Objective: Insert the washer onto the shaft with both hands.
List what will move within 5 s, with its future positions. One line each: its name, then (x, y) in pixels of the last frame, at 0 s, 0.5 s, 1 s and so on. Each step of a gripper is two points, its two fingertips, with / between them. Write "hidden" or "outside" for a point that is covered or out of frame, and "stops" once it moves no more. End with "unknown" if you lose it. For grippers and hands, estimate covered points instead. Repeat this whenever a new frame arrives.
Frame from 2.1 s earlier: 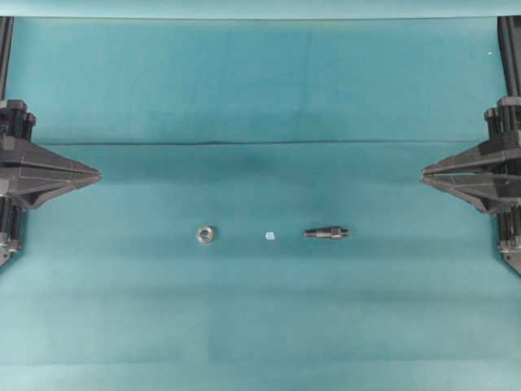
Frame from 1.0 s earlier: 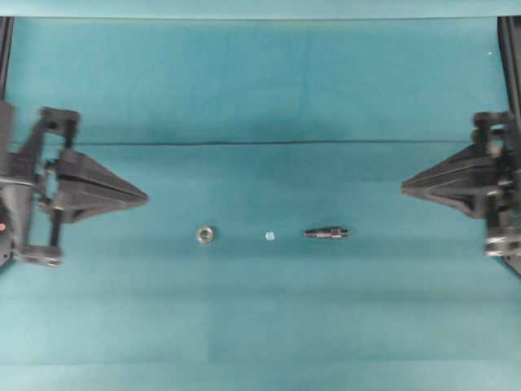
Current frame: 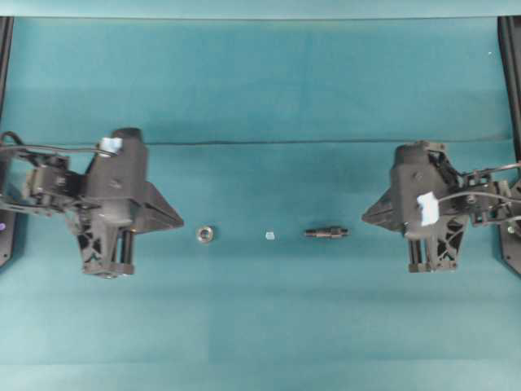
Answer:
left gripper: (183, 222)/(183, 226) (187, 211)/(185, 249) (191, 211)/(187, 259) (198, 211)/(197, 254) (205, 213)/(204, 254) (206, 214)/(205, 253) (206, 215)/(204, 254) (205, 215)/(204, 254) (206, 215)/(204, 254) (206, 218)/(205, 251) (205, 225)/(204, 245)
right gripper: (362, 216)/(362, 219) (353, 214)/(355, 244) (333, 210)/(334, 253) (331, 213)/(332, 257) (332, 212)/(333, 255) (334, 212)/(335, 253) (334, 213)/(335, 253) (333, 213)/(334, 252) (332, 213)/(333, 251) (331, 214)/(332, 249) (331, 220)/(331, 245)

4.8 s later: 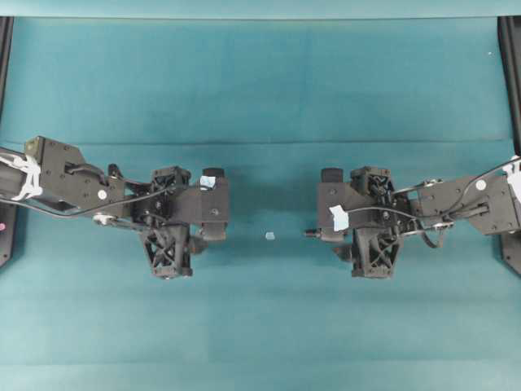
silver metal washer: (205, 235) hidden hidden (216, 228) (232, 215) (248, 200) (260, 193) (266, 197) (275, 199) (284, 201) (291, 205)
dark threaded metal shaft: (326, 233) (325, 232) (323, 229) (320, 224) (312, 219) (302, 213) (295, 208) stops
left gripper: (206, 222)/(205, 246) (204, 228)/(203, 244) (207, 227)/(207, 242) (217, 220)/(216, 236) (234, 206)/(234, 224) (249, 191)/(249, 210) (261, 182)/(262, 204) (268, 186)/(269, 208) (277, 188)/(278, 210) (287, 190)/(288, 212) (291, 194)/(292, 216)
right gripper: (331, 217)/(332, 248) (330, 226)/(331, 240) (327, 223)/(328, 236) (323, 218)/(323, 232) (315, 212)/(315, 228) (305, 206)/(304, 224) (298, 201)/(297, 220) (297, 199)/(296, 217) stops

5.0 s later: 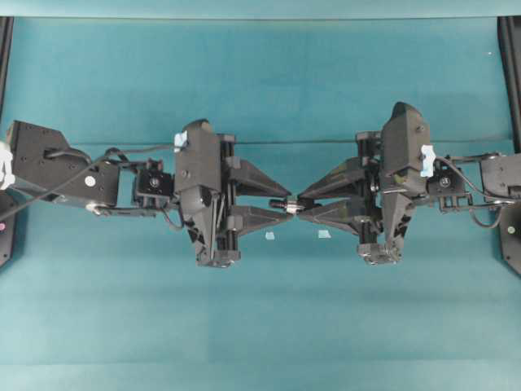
silver metal washer: (291, 205) (284, 212) (289, 209) (289, 209) (285, 208) (284, 206) (297, 204) (297, 213) (294, 218) (297, 220) (300, 221)
dark threaded metal shaft: (293, 205) (293, 211) (290, 209) (290, 209) (287, 208) (285, 207) (297, 204) (298, 213) (295, 218) (298, 221) (301, 221)
left gripper: (291, 195)/(292, 217) (287, 200)/(288, 222) (290, 200)/(291, 221) (290, 199)/(291, 220) (293, 184)/(295, 228) (272, 184)/(274, 229) (252, 188)/(252, 233) (250, 189)/(251, 233) (248, 190)/(249, 233) (240, 192)/(241, 235) (227, 195)/(227, 237)
right gripper: (297, 196)/(296, 215) (296, 200)/(295, 218) (293, 201)/(291, 221) (293, 200)/(291, 220) (291, 199)/(289, 218) (289, 198)/(288, 217) (301, 195)/(300, 216) (302, 203)/(301, 224) (299, 208)/(298, 229) (301, 210)/(300, 231) (304, 211)/(303, 231)

